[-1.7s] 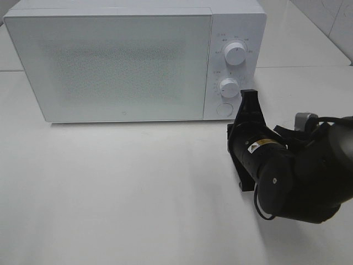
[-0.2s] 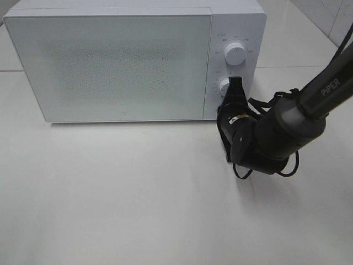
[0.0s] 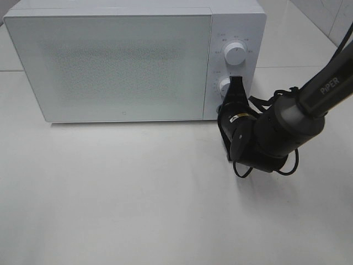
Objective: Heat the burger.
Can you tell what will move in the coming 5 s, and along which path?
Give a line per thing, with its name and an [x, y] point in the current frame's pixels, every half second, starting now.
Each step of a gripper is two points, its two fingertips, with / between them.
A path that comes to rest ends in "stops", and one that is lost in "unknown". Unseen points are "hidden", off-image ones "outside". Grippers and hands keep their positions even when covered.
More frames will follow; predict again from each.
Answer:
white microwave door: [115, 67] [114, 71] [94, 103] [78, 119] stops
right gripper: [225, 108]/[225, 112] [224, 107]/[224, 111] [223, 107]/[223, 111] [224, 106]/[224, 110] [225, 107]/[225, 112] [220, 114]/[220, 126] [216, 123]/[212, 145] [214, 127]/[222, 153] [243, 132]/[224, 152] [251, 125]/[226, 145] [225, 120]/[203, 142]

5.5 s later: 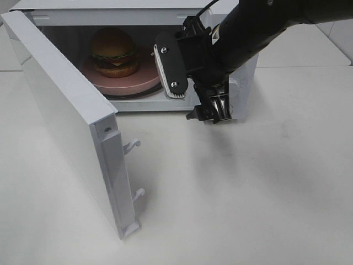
pink plate: [124, 71] [124, 71] [124, 71] [124, 71] [124, 72] [125, 73] [131, 72] [133, 75] [133, 83] [135, 93] [140, 95]
burger: [114, 52] [114, 52] [114, 52] [114, 52] [116, 53] [118, 53] [126, 51] [130, 54] [127, 62] [124, 71] [127, 73]
right gripper: [202, 99]/[186, 117] [175, 95]/[165, 115] [159, 91]/[152, 111] [150, 88]/[145, 106] [147, 89]/[144, 103] [145, 90]/[143, 100] [147, 90]/[145, 97] [146, 92]/[142, 98] [152, 100]/[148, 106] [160, 106]/[158, 112] [170, 108]/[168, 113]

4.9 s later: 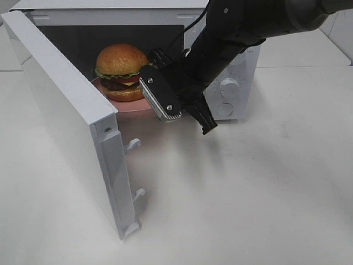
pink plate: [137, 94] [149, 98] [164, 99] [188, 104] [222, 118] [268, 131] [318, 134] [348, 134] [352, 135] hidden hidden
burger: [124, 73] [139, 75] [157, 73] [181, 73] [215, 83] [258, 93] [310, 98] [347, 101] hidden hidden hidden
right gripper: [167, 107]/[164, 112] [183, 113]/[181, 119] [202, 120]/[200, 127] [216, 134]/[222, 146] [250, 152]/[256, 165] [292, 170]/[298, 184] [331, 169]/[332, 186] [350, 168]/[350, 184] [352, 166]/[352, 180] [352, 186]/[352, 197] [352, 202]/[352, 212]

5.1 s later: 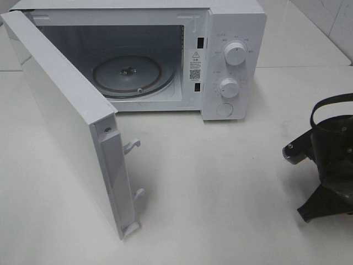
right gripper: [352, 204]/[352, 214] [352, 207]/[346, 219] [352, 190]/[330, 207] [352, 185]/[331, 201] [346, 187]/[346, 211] outside outside outside outside outside outside

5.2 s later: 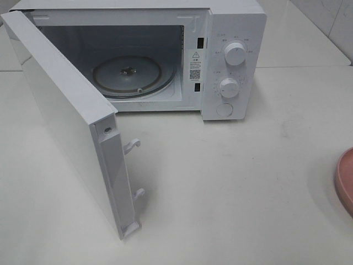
white microwave door: [76, 120] [76, 120] [76, 120] [76, 120] [76, 120] [76, 120] [76, 120] [82, 115] [94, 101] [107, 84] [114, 71]
left gripper: outside outside outside outside outside outside [27, 105]/[29, 112] [50, 107]/[52, 113] [79, 97]/[82, 101] [102, 80]/[107, 82] [125, 69]/[131, 71]

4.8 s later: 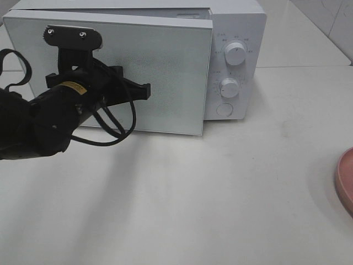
left gripper: [116, 69]/[121, 70] [139, 70]/[145, 72] [146, 71]/[151, 72] [154, 76]/[159, 78] [181, 79]/[188, 82] [100, 129]/[105, 126] [56, 105]/[61, 100] outside outside outside outside

